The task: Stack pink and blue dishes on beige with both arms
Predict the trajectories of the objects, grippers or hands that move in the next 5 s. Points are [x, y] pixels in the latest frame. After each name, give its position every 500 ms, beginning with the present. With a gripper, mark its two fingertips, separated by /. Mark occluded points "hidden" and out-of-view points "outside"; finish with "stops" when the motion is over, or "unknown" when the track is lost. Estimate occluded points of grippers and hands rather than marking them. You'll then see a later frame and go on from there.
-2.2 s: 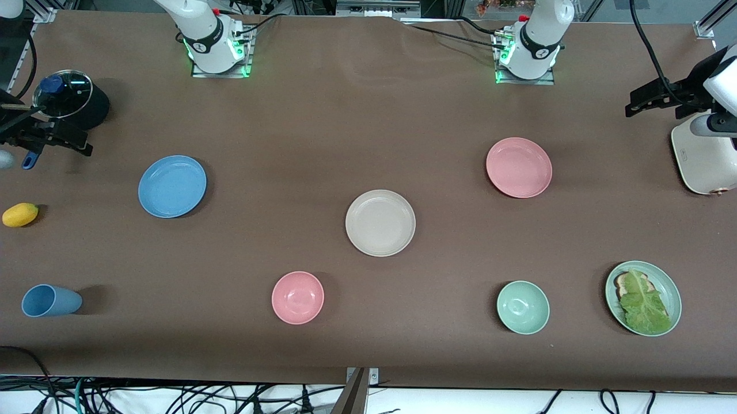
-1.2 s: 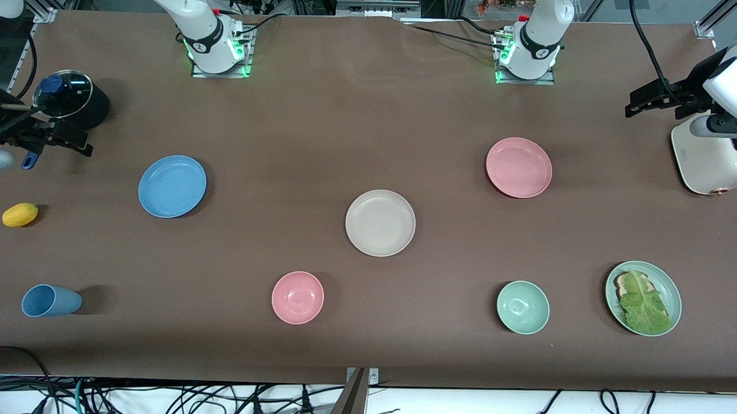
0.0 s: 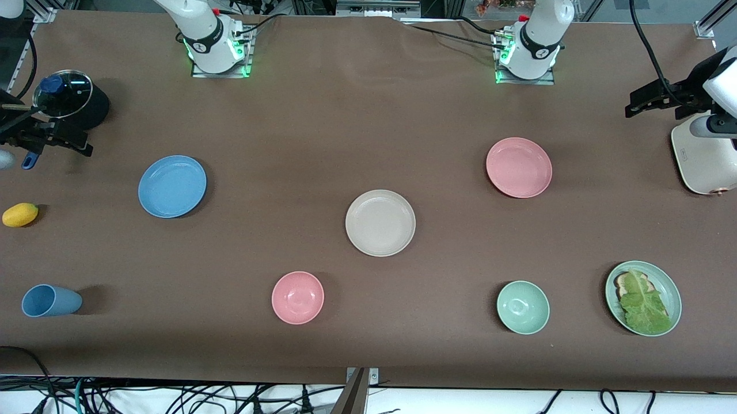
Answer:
robot's left gripper: [628, 112]/[674, 114] [628, 114]/[673, 115] [614, 132]/[657, 133] [592, 172]/[630, 173] [563, 196]/[598, 199] [562, 213]/[593, 213] [551, 202]/[581, 203] [549, 184]/[577, 188] [546, 179]/[571, 185] [540, 176]/[564, 183] [533, 174]/[555, 183]

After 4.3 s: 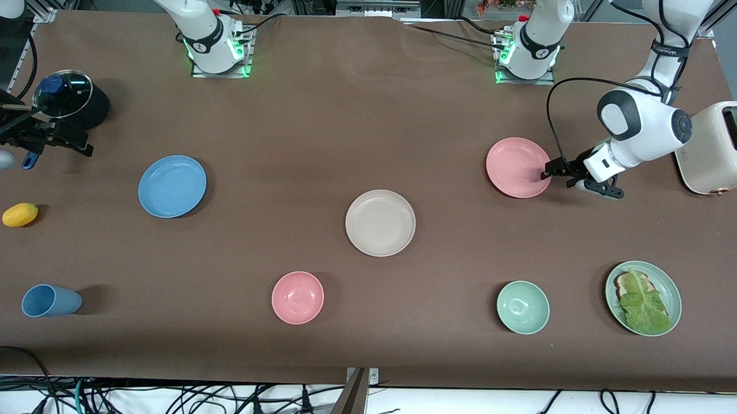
pink plate: [519, 167] [519, 167] [519, 167] [519, 167] [519, 167] [517, 167] [513, 167] [497, 173] [471, 186] [445, 199] [420, 211]
robot's left gripper: [543, 177]/[567, 185] [535, 176]/[557, 184] [534, 172]/[555, 180] [535, 168]/[556, 176] [537, 167]/[554, 173] [542, 170]/[544, 170] [542, 170]/[544, 171] [528, 175]/[529, 176] [513, 189]/[514, 189] [480, 199]/[482, 199] [446, 201]/[448, 201]

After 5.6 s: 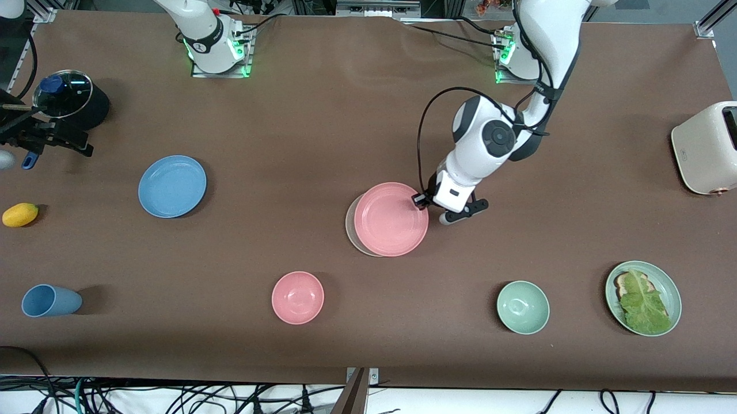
robot's left gripper: [419, 206]/[421, 206] [411, 208]/[412, 207] [408, 210]/[411, 209] [404, 213]/[416, 208] [421, 218]/[440, 213] [460, 223]/[485, 221] [499, 230]/[531, 231] [539, 237]/[572, 237] [577, 241]/[608, 237] [569, 219]/[602, 217] [584, 210]/[620, 210]
robot's right gripper: [44, 151]/[89, 153] [44, 151]/[89, 153] [44, 151]/[89, 153] [44, 151]/[89, 153] [44, 151]/[89, 153] [42, 150]/[87, 153] [57, 153]/[99, 156] [78, 167]/[115, 172] [110, 181]/[135, 188] [131, 192]/[150, 195] [135, 191]/[154, 192]

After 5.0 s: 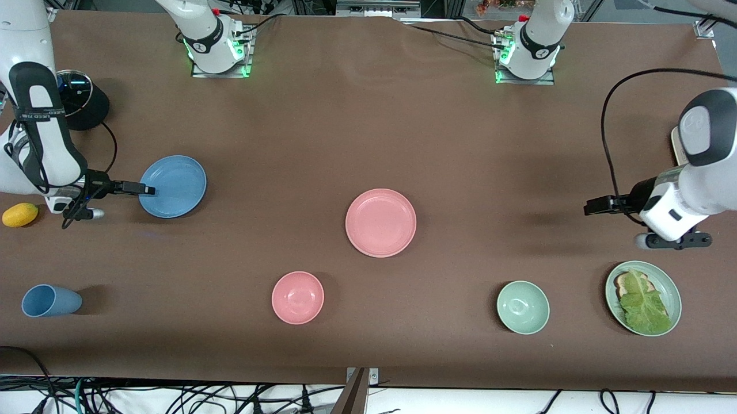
blue plate: [173, 186] [173, 186] [173, 186] [178, 186] [179, 186] [200, 194] [227, 205] [306, 223] [339, 224] [364, 223] [379, 221]
robot's left gripper: [586, 210]/[621, 209] [609, 195]/[649, 195] [630, 176]/[674, 177] [643, 155]/[688, 156] [638, 141]/[684, 143] [626, 134]/[671, 137] [631, 131]/[676, 135] [626, 130]/[671, 135] [617, 127]/[662, 133] stops
robot's right gripper: [135, 191]/[154, 191] [139, 190]/[154, 188] [145, 191]/[154, 188] [150, 190]/[152, 189] [151, 189]/[152, 189] [151, 196]/[152, 196] [186, 209]/[188, 209] [270, 215]/[272, 215] [333, 219]/[335, 220] [345, 215]/[347, 215] [347, 213]/[348, 213]

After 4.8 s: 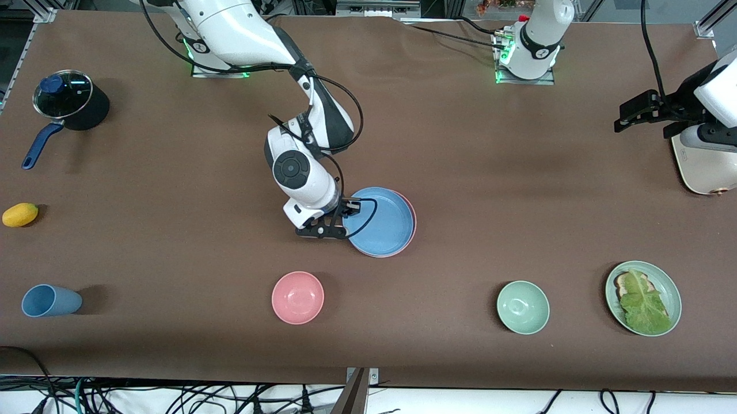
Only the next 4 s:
robot's right gripper: [345, 215]/[346, 215] [342, 213]/[350, 214] [298, 225]/[330, 228] [212, 214]/[249, 220] [101, 176]/[142, 179] [62, 150]/[109, 149] [58, 144]/[104, 143] [59, 140]/[104, 140] [60, 133]/[105, 134]

